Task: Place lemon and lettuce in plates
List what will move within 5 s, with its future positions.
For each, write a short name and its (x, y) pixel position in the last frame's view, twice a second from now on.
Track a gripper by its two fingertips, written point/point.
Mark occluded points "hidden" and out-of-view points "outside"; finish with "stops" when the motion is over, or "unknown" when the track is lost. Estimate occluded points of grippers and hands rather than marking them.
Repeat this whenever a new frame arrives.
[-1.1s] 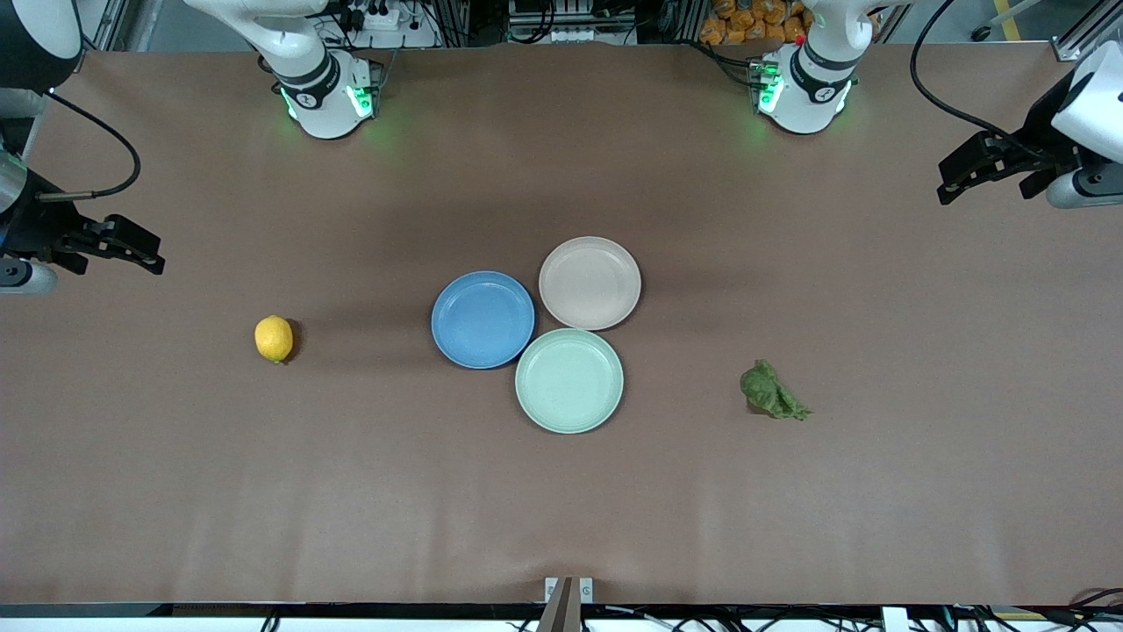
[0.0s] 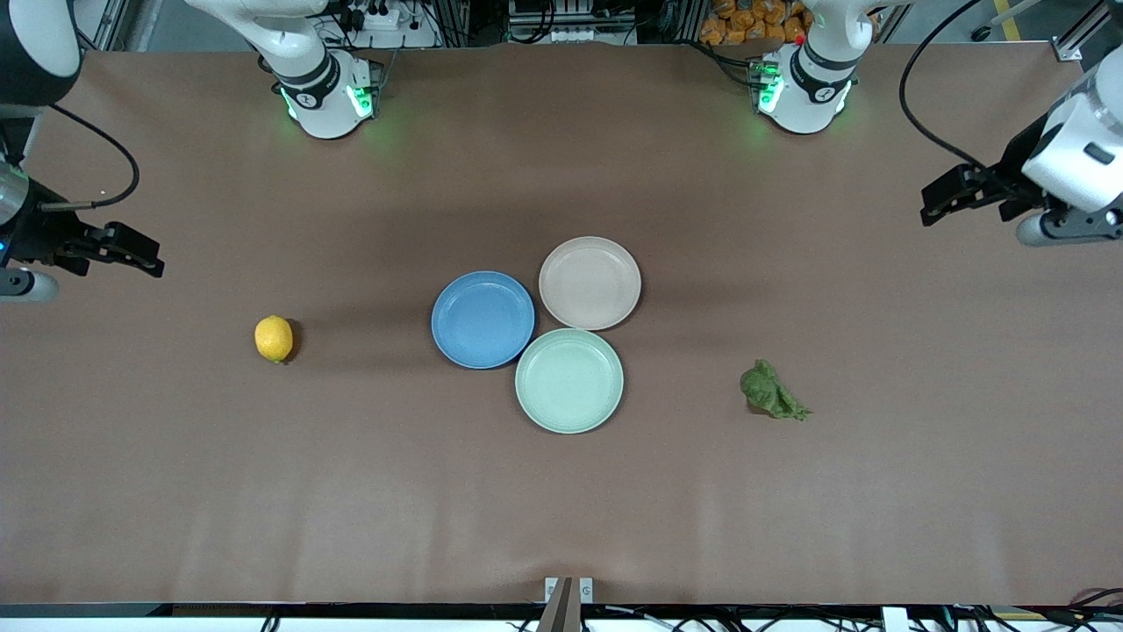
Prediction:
yellow lemon: (274, 339) (274, 339) (274, 339) (274, 339) (274, 339) (272, 339) (276, 340) (340, 331) (448, 313) (465, 316) (473, 318)
green lettuce leaf: (770, 391) (770, 391) (770, 391) (770, 391) (770, 391) (773, 391) (780, 390) (796, 390) (779, 348) hidden hidden
robot's left gripper: (925, 222)/(996, 217) (863, 291)/(924, 289) (811, 345)/(863, 344) (772, 368)/(820, 367) (760, 383)/(806, 380) (763, 386)/(800, 384) (778, 388)/(784, 387) (790, 389)/(792, 389) (760, 336)/(762, 336) (669, 303)/(671, 303) (596, 288)/(598, 287)
robot's right gripper: (91, 271)/(160, 272) (132, 299)/(191, 302) (181, 337)/(234, 338) (232, 339)/(279, 338) (240, 340)/(284, 339) (259, 340)/(290, 340) (267, 338)/(296, 336) (333, 330)/(364, 333) (446, 308)/(475, 316) (462, 311)/(489, 320) (457, 311)/(498, 325)

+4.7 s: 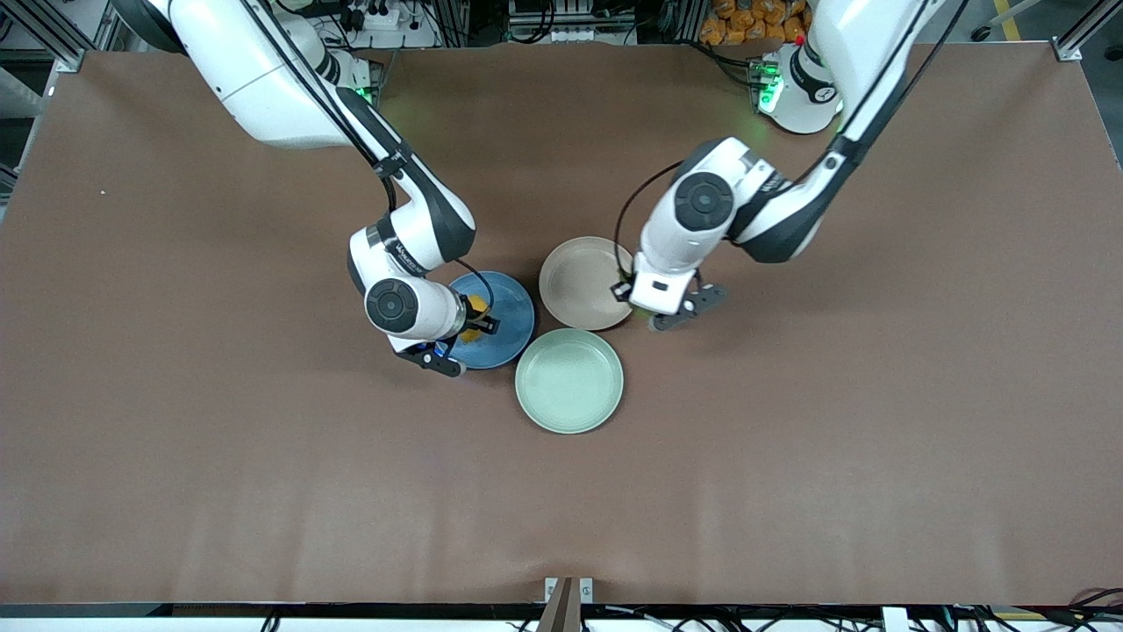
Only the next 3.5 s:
robot's left gripper: (632, 295)/(634, 294) (586, 284)/(591, 280) (575, 300)/(600, 283) (631, 330)/(679, 304) (730, 335)/(789, 313) (847, 329)/(910, 312) (929, 278)/(1002, 271) (944, 263)/(1017, 255)
robot's right gripper: (460, 311)/(490, 321) (450, 310)/(494, 325) (361, 342)/(414, 351) (178, 282)/(244, 286) (121, 223)/(192, 231) (48, 208)/(115, 224) (47, 212)/(114, 228) (47, 219)/(113, 234)

